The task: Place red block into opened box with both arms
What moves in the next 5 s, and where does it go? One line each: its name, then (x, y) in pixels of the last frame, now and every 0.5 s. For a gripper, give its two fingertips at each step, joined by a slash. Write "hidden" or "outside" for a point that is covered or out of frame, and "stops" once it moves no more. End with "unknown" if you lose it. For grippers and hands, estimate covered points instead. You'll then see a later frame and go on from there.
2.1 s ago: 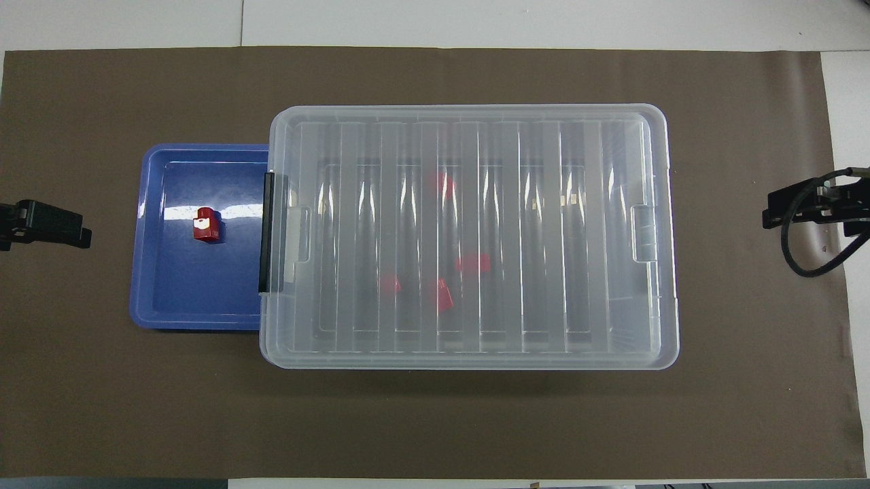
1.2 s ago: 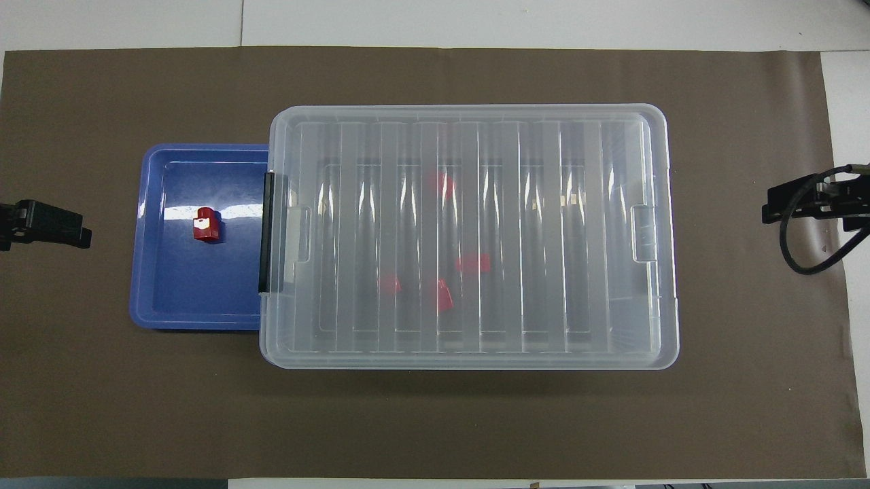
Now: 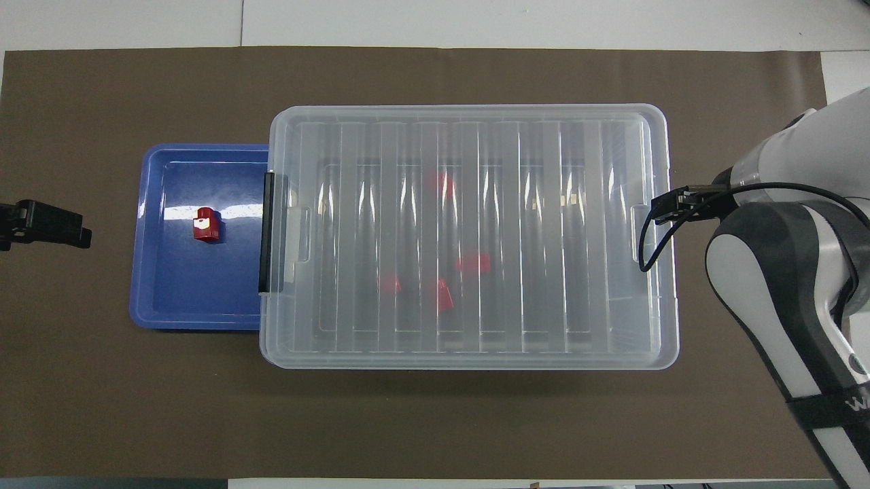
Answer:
clear plastic lid: (470, 236) (470, 236) (470, 236) (499, 236) (520, 235) (542, 235) (564, 236) (587, 238) (600, 240) (606, 240) (610, 240)
red block: (205, 225) (205, 225) (205, 225) (205, 225) (205, 225) (205, 225) (205, 225) (202, 224) (172, 215) (199, 214) (297, 226)
robot's left gripper: (76, 237)/outside (76, 237)/outside (113, 234)/(39, 235) (166, 234)/(102, 235) (197, 232)/(142, 234) (217, 220)/(167, 222) (223, 223)/(177, 225) (210, 223)/(192, 224) (178, 215)/(159, 216) (197, 205)/(174, 203) (316, 228)/(295, 225)
robot's right gripper: (720, 218)/(661, 216) (712, 225)/(654, 223) (712, 227)/(654, 224) (742, 224)/(685, 223) (759, 221)/(702, 221) (784, 219)/(727, 221) (806, 218)/(748, 223) (825, 221)/(768, 227) (840, 223)/(783, 231) (844, 224)/(787, 232) (849, 226)/(792, 233)

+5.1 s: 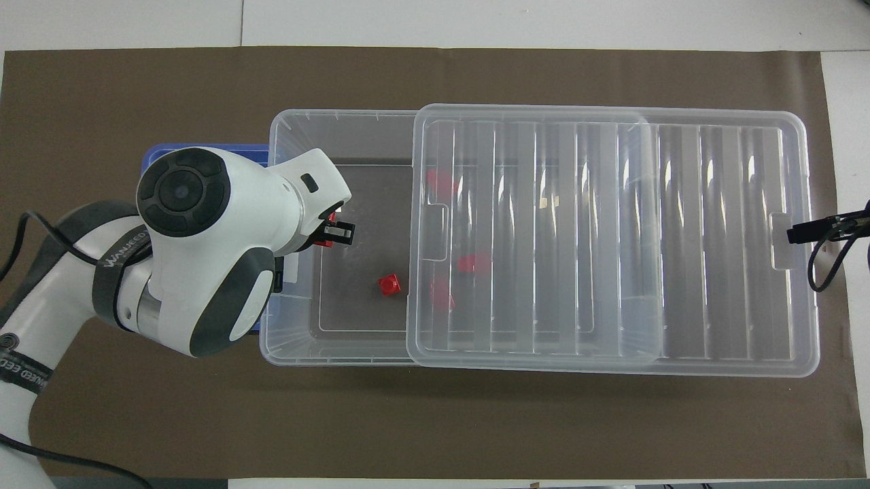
clear plastic lid: (612, 240) (613, 240) (613, 240) (613, 240) (613, 240) (613, 240) (613, 240) (612, 240) (609, 240) (603, 239) (566, 236)
red block: (324, 230) (358, 235) (362, 232) (362, 228) stops
robot's left gripper: (330, 228)/(309, 224) (363, 230)/(344, 227) (368, 227)/(350, 226) (365, 222)/(346, 222) (370, 214)/(320, 215) (355, 222)/(299, 223) (271, 217)/(209, 223) (180, 193)/(114, 200) (125, 198)/(49, 202) (114, 211)/(37, 214) (104, 212)/(26, 216)
robot's right gripper: (850, 226)/(793, 234) (853, 215)/(795, 224) (859, 196)/(791, 201) (839, 203)/(770, 205) (838, 196)/(768, 199) (837, 193)/(779, 195) (856, 195)/(853, 195) (820, 207)/(820, 207) (814, 209)/(813, 209) (800, 206)/(799, 206) (765, 201)/(765, 201)

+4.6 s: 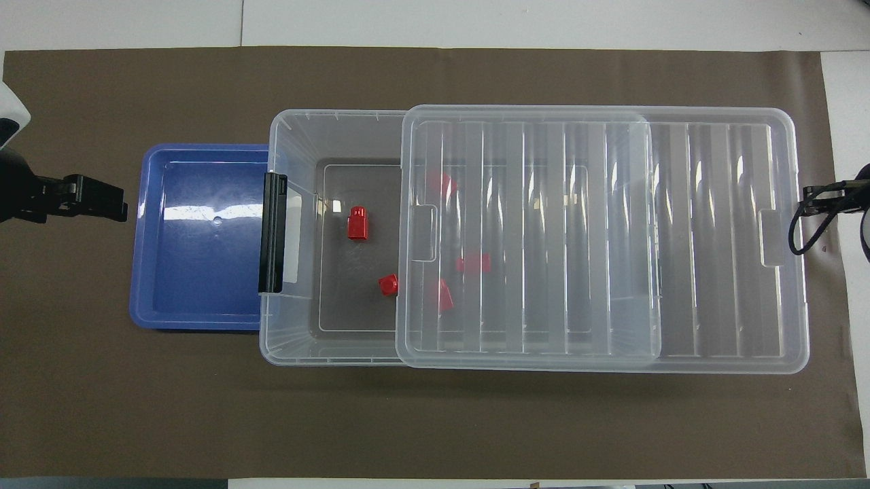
clear plastic lid: (601, 239) (551, 235) (522, 235) (504, 235) (494, 235) (484, 236) (476, 236) stops
robot's left gripper: (114, 213)/(37, 215) (104, 212)/(26, 216) (104, 213)/(26, 216) (94, 219)/(15, 223) stops
robot's right gripper: (790, 204)/(789, 204) (755, 200)/(755, 200) (725, 199)/(724, 199) (709, 199)/(708, 199) (697, 199)/(697, 199) (689, 200)/(688, 200) (682, 201)/(681, 200) (678, 201)/(678, 201) (677, 202)/(676, 202) (740, 198)/(740, 198) (778, 208)/(758, 204)

